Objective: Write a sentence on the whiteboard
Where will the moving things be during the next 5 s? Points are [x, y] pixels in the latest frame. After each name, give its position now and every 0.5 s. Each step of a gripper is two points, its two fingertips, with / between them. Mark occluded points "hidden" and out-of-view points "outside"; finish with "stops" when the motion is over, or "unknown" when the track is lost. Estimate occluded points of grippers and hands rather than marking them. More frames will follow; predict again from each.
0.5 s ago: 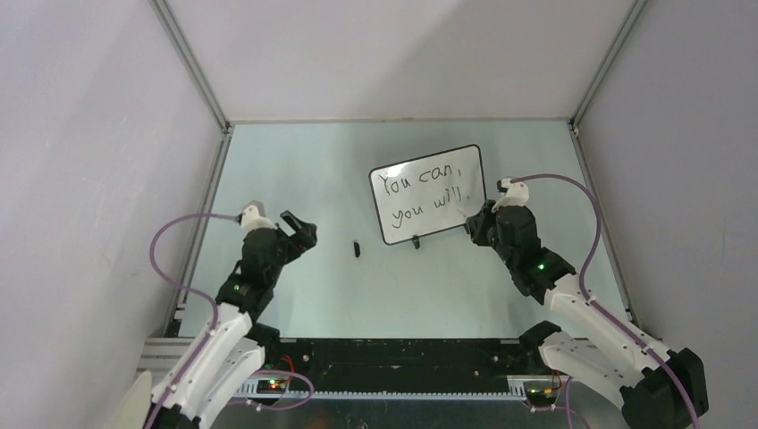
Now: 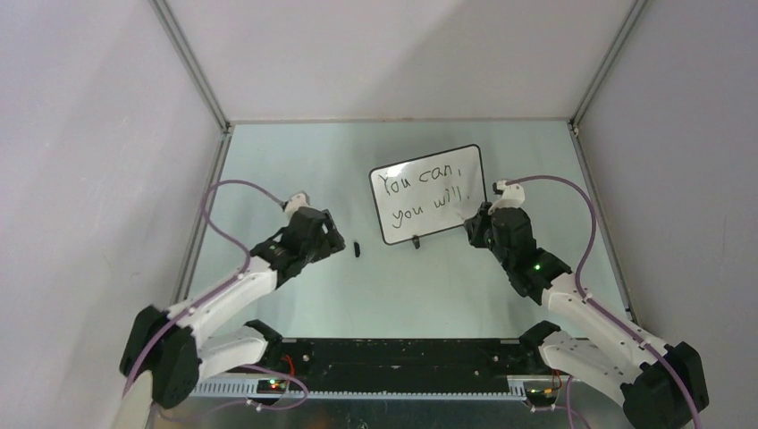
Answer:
black marker cap: [356, 249] [356, 249] [356, 249] [357, 248] [352, 246] [342, 243] [346, 238] [349, 234] stops
white marker pen: [471, 224] [471, 224] [471, 224] [471, 224] [469, 224] [453, 226] [422, 235] [390, 245] [375, 249] stops
robot's left gripper: [318, 249]/[341, 239] [343, 242]/[361, 236] [349, 246]/[361, 243] [353, 247]/[360, 245] [348, 248]/[350, 247] [336, 226]/[337, 225] [343, 223]/[343, 223] stops
robot's right gripper: [468, 221]/[470, 221] [469, 221]/[471, 221] [469, 221]/[471, 221] [470, 221]/[471, 221] [471, 220]/[473, 220] [437, 229]/[438, 228] [392, 259]/[393, 258] [379, 255]/[380, 254] stops

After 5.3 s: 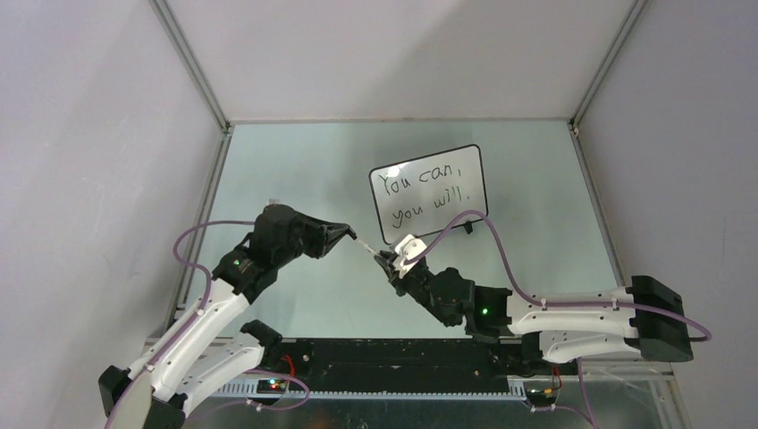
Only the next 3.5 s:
black marker cap: [351, 232] [351, 231] [347, 229] [351, 228] [392, 254] [413, 259] stops
white marker pen: [374, 251] [372, 250] [364, 246] [362, 247] [392, 273] [410, 280] stops
robot's left gripper: [346, 228]/[346, 227] [346, 228]/[346, 227] [343, 226]/[344, 226] [343, 223]/[343, 222] [339, 234]/[339, 234] [317, 244]/[327, 235] [327, 237]/[350, 227] [289, 217]/[319, 212]
robot's right gripper: [377, 254]/[378, 252] [374, 250]/[375, 249] [361, 244]/[362, 243] [356, 238]/[357, 236] [363, 250]/[383, 228] [426, 225]/[448, 218] [470, 223]/[491, 225] [508, 227]/[532, 236]

